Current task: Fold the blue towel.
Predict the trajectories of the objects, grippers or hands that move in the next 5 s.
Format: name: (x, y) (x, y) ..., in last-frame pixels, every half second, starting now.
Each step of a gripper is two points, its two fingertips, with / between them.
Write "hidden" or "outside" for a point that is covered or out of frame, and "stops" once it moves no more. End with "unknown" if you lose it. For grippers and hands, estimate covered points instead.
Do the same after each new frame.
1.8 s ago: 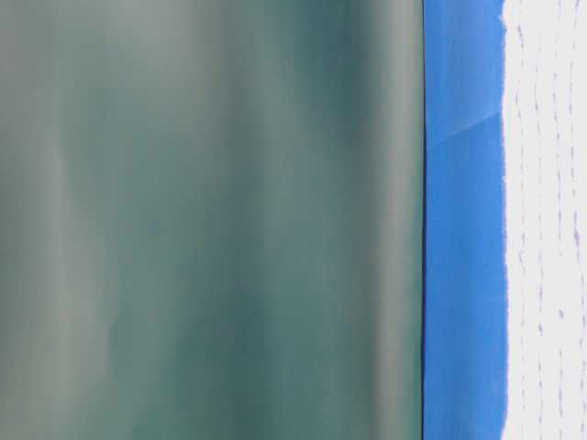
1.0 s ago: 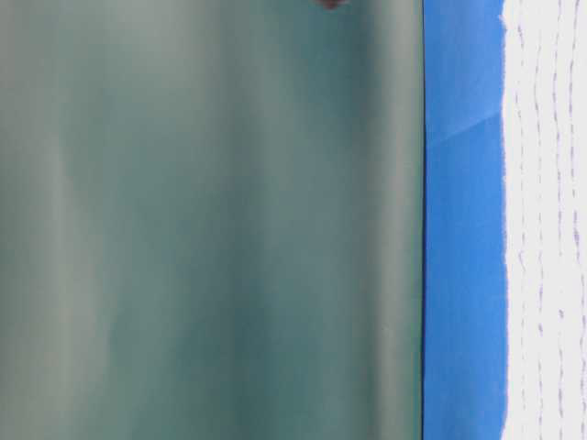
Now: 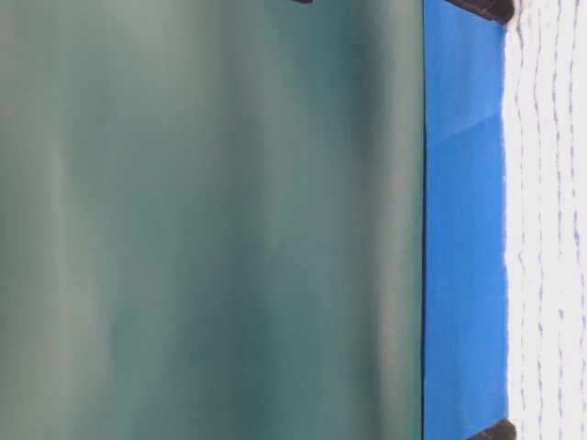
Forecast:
white towel with blue stripes: (552, 225) (545, 224) (538, 223) (530, 222) (515, 216) (517, 214) (550, 146) (585, 55) stops
left gripper: (515, 433)/(507, 423) (493, 435)/(487, 427) (472, 437)/(466, 431) (451, 438)/(445, 435) outside outside outside outside outside outside outside
right gripper: (512, 15)/(504, 22) (489, 18)/(481, 26) (466, 22)/(458, 29) (442, 26)/(435, 33) outside outside outside outside outside outside outside

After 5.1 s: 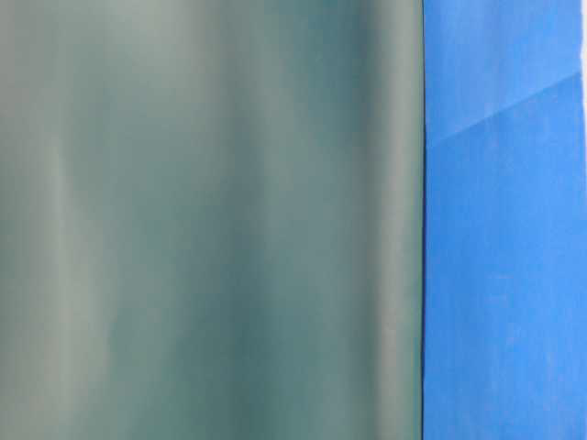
white towel with blue stripes: (585, 55) (585, 57) (585, 59) (584, 152) (539, 216) (504, 220) (492, 209) (462, 159) (450, 102) (475, 101) (512, 143)
left gripper: outside outside outside outside outside outside (358, 280)/(349, 273) (341, 165)/(328, 159) (330, 35)/(314, 33) (378, 51)/(360, 48) (463, 125)/(444, 119)
right gripper: outside outside outside outside outside (360, 4)/(352, 7) (339, 68)/(333, 73) (306, 130)/(300, 136) (314, 159)/(309, 164) (356, 176)/(351, 181) (389, 206)/(384, 213)

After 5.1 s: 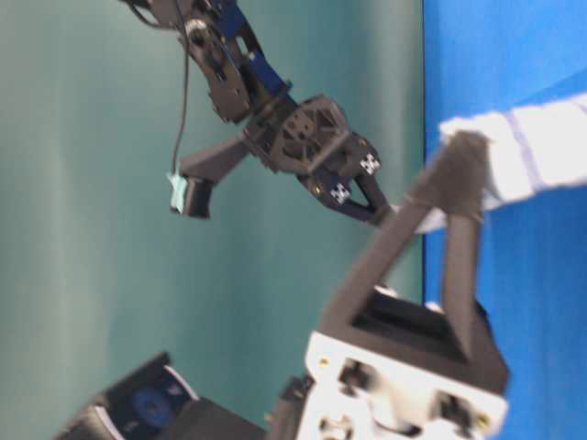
white towel with blue stripes: (521, 154) (518, 201) (525, 209) (527, 214) (530, 218) (530, 218) (530, 218) (529, 224) (527, 227) (507, 228) (491, 231)
left gripper: (483, 139)/(464, 133) (543, 234)/(523, 226) (585, 269)/(565, 260) (472, 306)/(457, 299) (360, 342)/(349, 335) (402, 286)/(392, 282) (455, 269)/(444, 266) (470, 268)/(463, 264) (476, 271)/(472, 267) (431, 272)/(426, 267) (400, 279)/(394, 274)
right gripper: (394, 217)/(389, 224) (416, 246)/(411, 255) (435, 257)/(429, 264) (393, 208)/(385, 215) (352, 159)/(343, 166) (408, 151)/(401, 158) (477, 148)/(471, 156) (480, 158)/(474, 166) (475, 162)/(469, 169) (430, 166)/(423, 173) (400, 168)/(393, 175)

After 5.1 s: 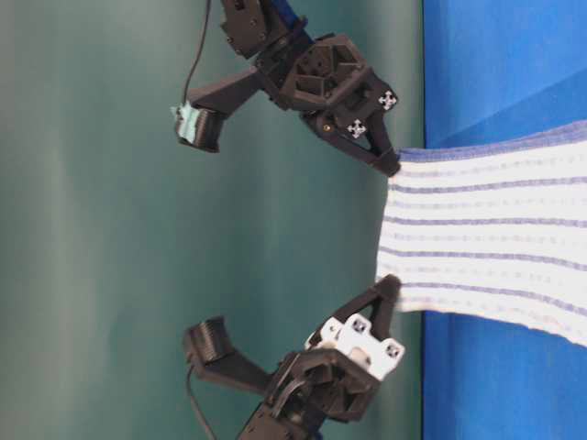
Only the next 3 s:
white towel with blue stripes: (490, 231) (477, 240) (500, 242) (521, 241) (542, 240) (563, 238) (563, 238)
left gripper: (399, 281)/(393, 276) (369, 292)/(361, 287) (435, 317)/(425, 310) (485, 331)/(479, 322) (536, 345)/(532, 334) (585, 359)/(585, 346) outside
right gripper: (399, 168)/(392, 175) (378, 163)/(370, 171) (435, 151)/(424, 162) (485, 139)/(478, 151) (536, 127)/(532, 140) (585, 115)/(585, 129) (436, 16)/(402, 64)

